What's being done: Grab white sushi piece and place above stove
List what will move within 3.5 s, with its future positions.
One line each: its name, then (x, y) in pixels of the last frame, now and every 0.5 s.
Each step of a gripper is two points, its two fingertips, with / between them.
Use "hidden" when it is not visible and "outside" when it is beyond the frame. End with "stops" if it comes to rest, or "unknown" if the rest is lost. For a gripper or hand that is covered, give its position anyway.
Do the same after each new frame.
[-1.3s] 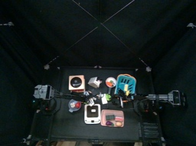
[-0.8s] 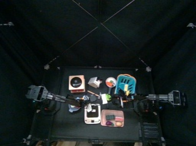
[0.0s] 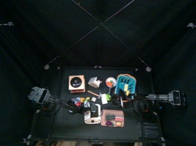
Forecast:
robot's left gripper: (95, 108)/(95, 114) (94, 107)/(94, 114) (94, 108)/(94, 112) (94, 107)/(94, 112) (91, 102)/(92, 106) (93, 98)/(95, 102) (93, 94)/(95, 99) (91, 95)/(95, 100)

